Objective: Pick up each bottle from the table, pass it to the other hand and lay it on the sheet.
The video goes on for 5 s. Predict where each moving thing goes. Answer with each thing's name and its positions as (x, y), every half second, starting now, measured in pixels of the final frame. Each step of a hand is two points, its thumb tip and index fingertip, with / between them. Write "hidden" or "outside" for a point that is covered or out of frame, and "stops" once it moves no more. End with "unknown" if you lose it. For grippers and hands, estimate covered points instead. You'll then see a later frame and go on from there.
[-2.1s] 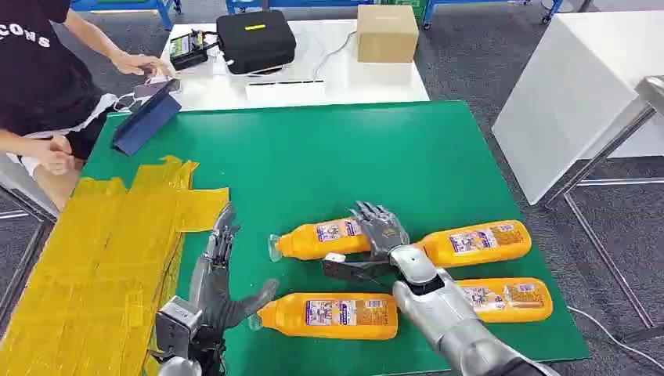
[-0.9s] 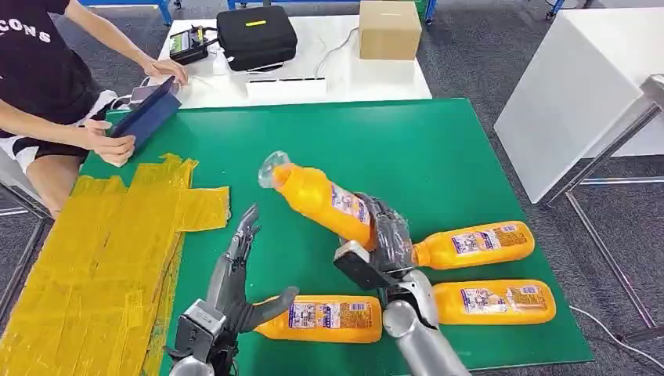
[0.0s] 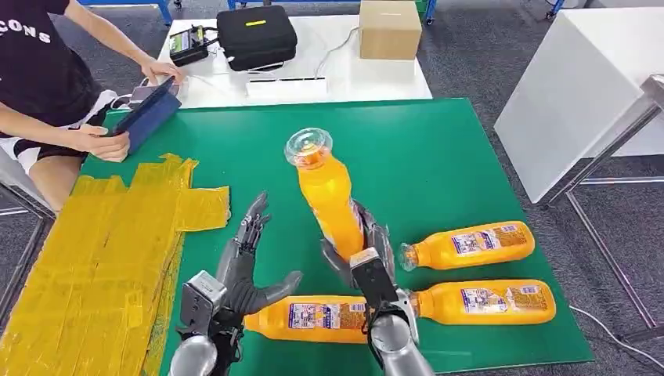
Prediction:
orange detergent bottle: (330, 203) (328, 205) (271, 231) (258, 242) (253, 245) (246, 245) (239, 245) (104, 223) (133, 235) (138, 237) (145, 235)
left robot hand: (300, 273)/(266, 192) (301, 273)/(268, 192) (299, 259)/(266, 180) (288, 259)/(260, 184) (284, 261)/(265, 196) (280, 260)/(259, 201) (277, 260)/(252, 206) (151, 235)/(135, 182) (168, 247)/(164, 198) (174, 251)/(170, 205) (176, 253)/(164, 199)
right robot hand: (323, 242)/(351, 200) (320, 244)/(349, 203) (289, 283)/(293, 220) (274, 287)/(277, 228) (270, 289)/(273, 229) (266, 289)/(276, 223) (262, 289)/(279, 217) (320, 261)/(367, 188) (332, 251)/(385, 181) (335, 251)/(387, 181) (325, 247)/(376, 175)

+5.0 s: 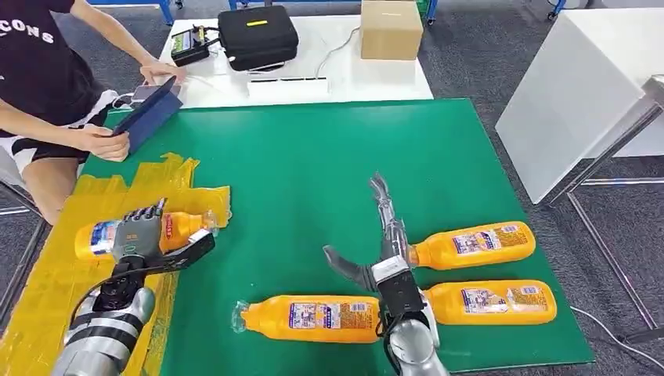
orange detergent bottle: (145, 235) (145, 235) (164, 244) (165, 242) (165, 242) (165, 242) (165, 242) (165, 242) (165, 242) (149, 233) (127, 214)
orange detergent bottle: (311, 318) (309, 316) (309, 317) (308, 317) (310, 309) (311, 306) (313, 305) (315, 293) (301, 273) (299, 227) (267, 238)
left robot hand: (176, 253)/(164, 199) (178, 252)/(162, 197) (212, 276)/(188, 209) (192, 294)/(146, 211) (189, 298)/(139, 212) (187, 299)/(137, 214) (184, 301)/(133, 217) (183, 302)/(133, 219) (203, 311)/(167, 222) (244, 307)/(227, 223) (253, 296)/(235, 221)
right robot hand: (325, 247)/(376, 175) (321, 247)/(369, 175) (296, 289)/(312, 213) (307, 320)/(301, 250) (324, 337)/(307, 275) (334, 337)/(314, 279) (336, 328)/(319, 273) (337, 318)/(322, 270) (322, 301)/(319, 251) (312, 266)/(326, 212) (281, 276)/(291, 219)
human hand on the left: (112, 131)/(130, 134) (112, 134)/(130, 137) (108, 132)/(126, 135) (109, 132)/(126, 135) (109, 132)/(127, 135) (110, 133)/(127, 136) (109, 137)/(127, 140) (101, 146)/(117, 147) (116, 221)/(99, 242) (119, 210)/(100, 245) (111, 194)/(83, 232)

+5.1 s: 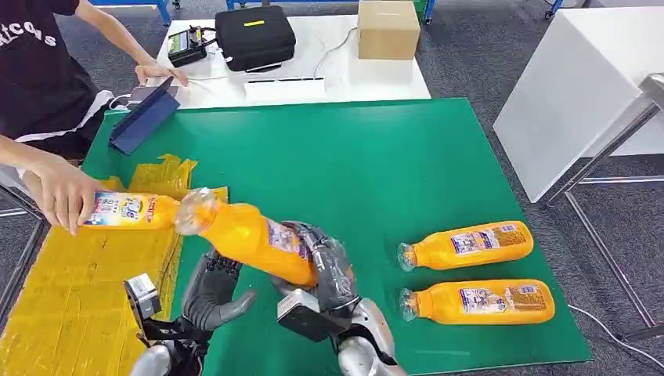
orange detergent bottle: (122, 210) (88, 143) (85, 141) (93, 137) (100, 133) (106, 132) stops
orange detergent bottle: (259, 243) (234, 259) (220, 269) (218, 267) (194, 258) (119, 257) (130, 255) (141, 253) (171, 249) (214, 243) (237, 232)
left robot hand: (253, 293)/(234, 220) (253, 290)/(244, 209) (246, 288)/(236, 212) (247, 282)/(227, 223) (229, 270)/(198, 226) (162, 265)/(144, 220) (170, 266)/(153, 215) (177, 267)/(162, 210) (187, 262)/(153, 203) (197, 253)/(132, 194) (182, 252)/(100, 193)
right robot hand: (274, 280)/(282, 222) (258, 299)/(261, 239) (244, 307)/(242, 250) (240, 308)/(243, 246) (270, 296)/(294, 227) (338, 265)/(390, 204) (340, 264)/(392, 202) (343, 262)/(394, 200) (345, 265)/(396, 202) (347, 270)/(396, 205) (349, 273)/(395, 208)
human hand on the left: (109, 190)/(79, 228) (71, 152)/(105, 184) (85, 161)/(118, 186) (90, 157)/(123, 183) (95, 153)/(127, 179) (99, 152)/(130, 177) (100, 153)/(130, 177) (101, 153)/(130, 178) (101, 153)/(129, 178) (100, 153)/(128, 178) (99, 157)/(122, 179)
human hand on the right: (142, 84)/(186, 84) (140, 88)/(184, 84) (140, 88)/(184, 84) (145, 87)/(184, 83) (151, 85)/(182, 81) stops

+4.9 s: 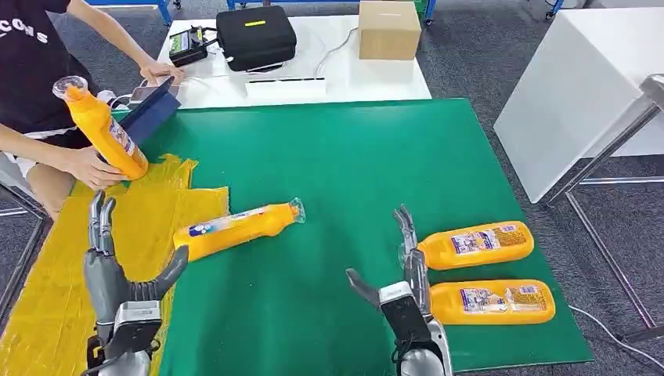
orange detergent bottle: (237, 231) (239, 238) (243, 246) (167, 203) (92, 161) (48, 134) (50, 132) (53, 129) stops
orange detergent bottle: (470, 245) (470, 245) (470, 245) (470, 245) (470, 245) (464, 240) (448, 229) (432, 217) (422, 199) (408, 183) (339, 207)
left robot hand: (186, 247)/(102, 191) (169, 269)/(91, 201) (165, 274)/(96, 206) (170, 271)/(106, 205) (175, 268)/(115, 204) (181, 266)/(124, 203) (189, 265)/(132, 201) (196, 264)/(141, 199) (210, 264)/(158, 196) (236, 263)/(188, 191) (262, 262)/(222, 187)
right robot hand: (349, 271)/(398, 207) (350, 278)/(380, 212) (425, 283)/(431, 218) (446, 275)/(453, 214) (467, 268)/(475, 210) (472, 260)/(482, 206) (455, 249)/(464, 200) (438, 239)/(446, 195) (425, 224)/(436, 184) (402, 211)/(424, 176) (320, 241)/(362, 212)
human hand on the left: (100, 153)/(128, 178) (96, 173)/(102, 185) (204, 213)/(211, 230) (145, 189)/(159, 208) (85, 164)/(108, 186) (52, 155)/(74, 180) (59, 170)/(68, 196) (65, 184)/(61, 212) (66, 196)/(55, 223) stops
human hand on the right: (155, 84)/(181, 80) (158, 82)/(181, 78) (159, 81)/(181, 79) (153, 78)/(178, 75) (148, 75)/(175, 71) (144, 76)/(173, 69) (142, 81)/(171, 71) (140, 86)/(169, 74) stops

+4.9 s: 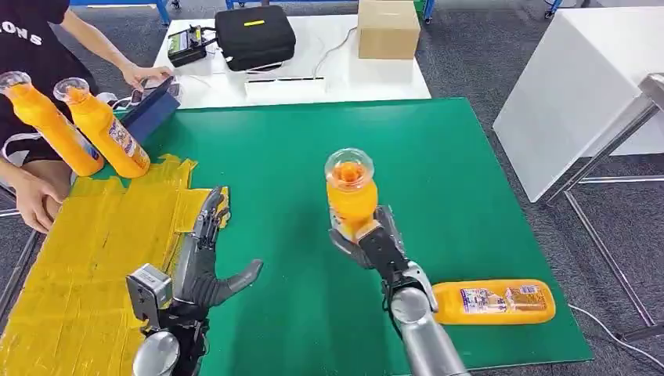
orange detergent bottle: (353, 199) (283, 239) (282, 238) (280, 238) (278, 240) (274, 246) (275, 249) (282, 248) (291, 245) (297, 241) (297, 235)
left robot hand: (260, 262)/(220, 187) (268, 264)/(230, 187) (272, 266)/(236, 187) (276, 268)/(241, 187) (281, 268)/(249, 185) (289, 266)/(261, 182) (297, 266)/(273, 179) (302, 268)/(282, 179) (307, 269)/(288, 179) (309, 273)/(290, 183) (310, 279)/(286, 192)
right robot hand: (332, 233)/(376, 206) (272, 274)/(308, 237) (274, 276)/(306, 235) (277, 278)/(304, 233) (275, 282)/(302, 236) (267, 292)/(298, 246) (269, 295)/(299, 248) (279, 293)/(307, 245) (288, 290)/(317, 243) (291, 284)/(323, 240) (286, 274)/(322, 234)
human hand on the right: (142, 89)/(171, 74) (143, 89)/(186, 81) (146, 88)/(185, 81) (149, 88)/(184, 81) (151, 87)/(184, 81) (151, 87)/(184, 80) (141, 88)/(179, 77) (136, 87)/(174, 75) (139, 86)/(172, 74) (142, 85)/(173, 74) (146, 86)/(177, 76)

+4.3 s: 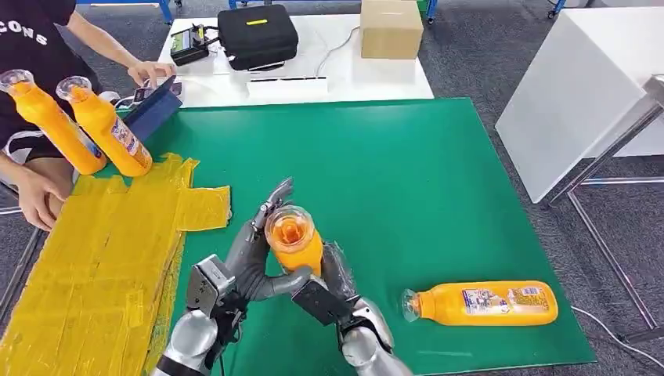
orange detergent bottle: (297, 243) (297, 238) (297, 232) (297, 226) (275, 241) (258, 254) (256, 257) (255, 257) (252, 258) (247, 256) (190, 243)
left robot hand: (309, 270)/(292, 179) (310, 276)/(288, 188) (310, 283)/(284, 198) (310, 289)/(280, 208) (289, 290)/(266, 207) (271, 291)/(255, 205) (270, 293)/(252, 202) (269, 292)/(260, 208) (267, 292)/(263, 224) (266, 288)/(256, 224) (220, 267)/(202, 208)
right robot hand: (294, 288)/(323, 242) (288, 278)/(322, 236) (283, 268)/(322, 231) (277, 258)/(322, 225) (264, 273)/(297, 231) (255, 285)/(278, 236) (257, 288)/(277, 238) (256, 288)/(275, 237) (253, 289)/(272, 240) (252, 290)/(266, 237) (297, 266)/(306, 206)
human hand on the right: (141, 85)/(171, 74) (145, 86)/(176, 75) (148, 87)/(180, 77) stops

